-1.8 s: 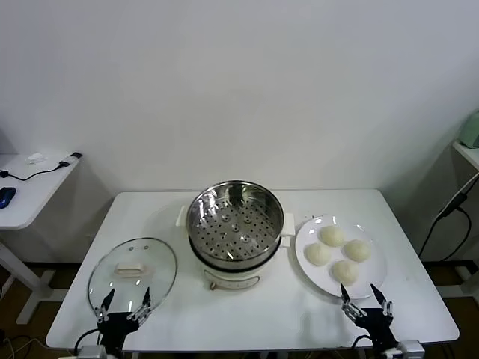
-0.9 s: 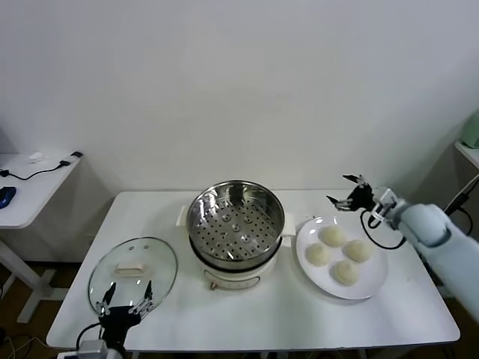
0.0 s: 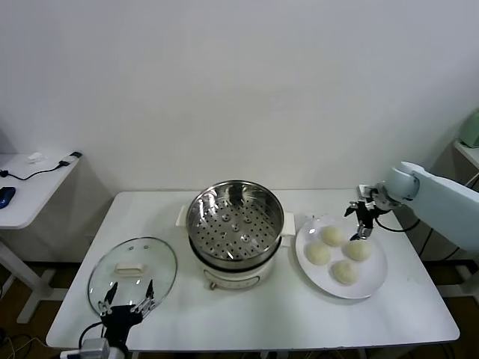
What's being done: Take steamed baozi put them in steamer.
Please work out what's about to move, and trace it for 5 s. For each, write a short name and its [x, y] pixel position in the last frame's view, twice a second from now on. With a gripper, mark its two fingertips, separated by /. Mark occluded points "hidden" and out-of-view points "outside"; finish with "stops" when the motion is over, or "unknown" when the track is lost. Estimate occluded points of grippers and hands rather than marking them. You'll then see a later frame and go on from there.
white steamed baozi: [332, 236] [332, 236] [332, 236] [331, 224] [303, 191] [270, 183] [244, 200] [241, 203] [239, 205] stops
robot's left gripper: [115, 281]/[150, 278] [117, 281]/[151, 278] [119, 281]/[153, 278] [120, 281]/[154, 278] [124, 282]/[159, 280] [127, 282]/[162, 281] [125, 279]/[160, 277] [125, 277]/[159, 276] [125, 276]/[160, 275] [125, 273]/[160, 272] [124, 277]/[158, 276]
robot's right gripper: [343, 219]/[348, 243] [334, 225]/[338, 247] [332, 228]/[335, 247] [331, 216]/[336, 234] [290, 167]/[301, 187] [243, 190]/[265, 202] [232, 198]/[255, 205] [225, 205]/[249, 211] [231, 185]/[257, 194] [304, 174]/[322, 197] [323, 225]/[332, 251]

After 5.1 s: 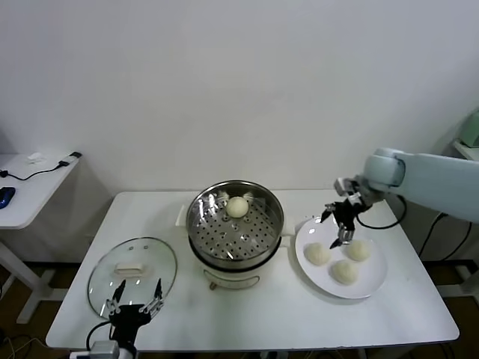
white steamed baozi: [317, 254] [317, 254] [317, 254] [316, 214] [284, 191] [232, 198] [216, 216] [210, 224] stops
robot's left gripper: [124, 278]/[158, 277] [122, 280]/[156, 278] [122, 280]/[156, 278] [123, 276]/[157, 274] [121, 269]/[157, 267] stops
robot's right gripper: [323, 231]/[331, 256] [321, 242]/[325, 266] [318, 245]/[321, 264] [323, 210]/[326, 229] [269, 171]/[273, 193] [228, 196]/[231, 217] [214, 211]/[216, 232] [211, 210]/[213, 236] [250, 181]/[256, 207] [330, 217]/[339, 244] [347, 250]/[355, 277]

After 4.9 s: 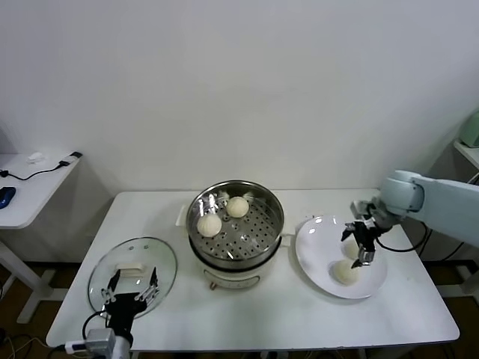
white steamed baozi: [345, 271] [345, 271] [345, 266] [320, 228] [269, 206] [240, 235] [234, 245] stops
robot's right gripper: [345, 247]/[354, 274] [345, 259]/[352, 285] [342, 260]/[349, 283] [314, 200]/[327, 221] [247, 207]/[272, 220] [227, 239]/[252, 244] [221, 246]/[248, 250] [230, 231]/[260, 238] [311, 190]/[335, 211] [355, 220]/[369, 245] [363, 239]/[372, 263]

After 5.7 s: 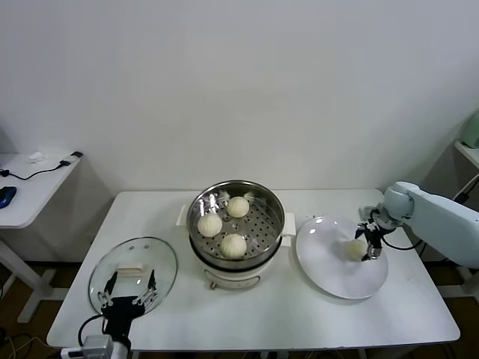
white steamed baozi: [357, 250] [333, 226] [301, 195] [268, 195] [258, 215] [259, 223] stops
robot's left gripper: [115, 270]/[151, 268] [116, 269]/[152, 266] [118, 263]/[154, 261] [116, 260]/[153, 258] [115, 259]/[151, 257] [114, 259]/[150, 257] [115, 258]/[151, 256] [116, 254]/[152, 253] [112, 249]/[147, 249] [100, 247]/[137, 248] [91, 254]/[119, 264]
robot's right gripper: [357, 240]/[364, 262] [354, 231]/[360, 251] [315, 176]/[321, 197] [264, 189]/[269, 212] [257, 212]/[262, 234] [261, 214]/[266, 237] [255, 200]/[260, 226] [275, 133]/[262, 157] [346, 153]/[322, 165] [377, 227]/[351, 230] [379, 258]/[351, 257]

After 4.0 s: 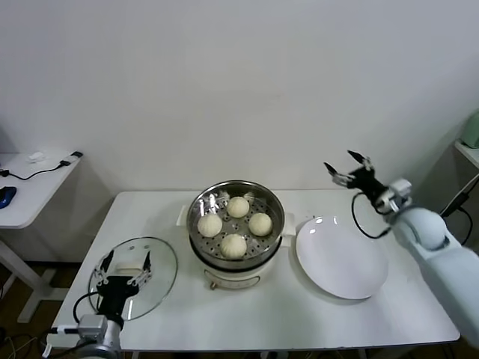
glass lid with white handle: [132, 279] [132, 279] [132, 279] [132, 279] [132, 279] [130, 276] [124, 269] [117, 261] [152, 244] [186, 228] [219, 217]
robot's left gripper: [112, 249]/[147, 249] [97, 247]/[135, 248] [93, 255]/[120, 265] [112, 263]/[126, 276] [115, 252]/[125, 266] [122, 255]/[127, 264] [124, 259]/[124, 260] [108, 240]/[109, 242] [109, 199]/[110, 201] [162, 194]/[163, 196] [212, 190]/[213, 192]
robot's right gripper: [351, 157]/[326, 168] [378, 231]/[351, 234] [378, 259]/[351, 258] [379, 270]/[351, 268] [381, 277]/[353, 274] [378, 280]/[350, 278] [375, 282]/[347, 280] [376, 281]/[348, 279] [376, 277]/[347, 276] [372, 277]/[343, 277] [373, 279]/[344, 279]

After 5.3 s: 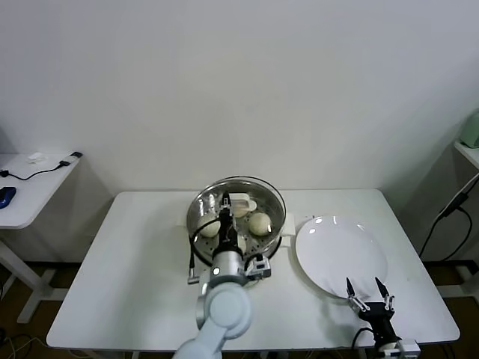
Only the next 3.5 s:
robot's left gripper: [226, 190]/[226, 192] [230, 193]/[230, 195] [227, 195]/[227, 197] [228, 190]/[231, 201] [214, 189]/[227, 209] [157, 195]/[190, 207] [134, 237]/[166, 240] [130, 254]/[161, 254]

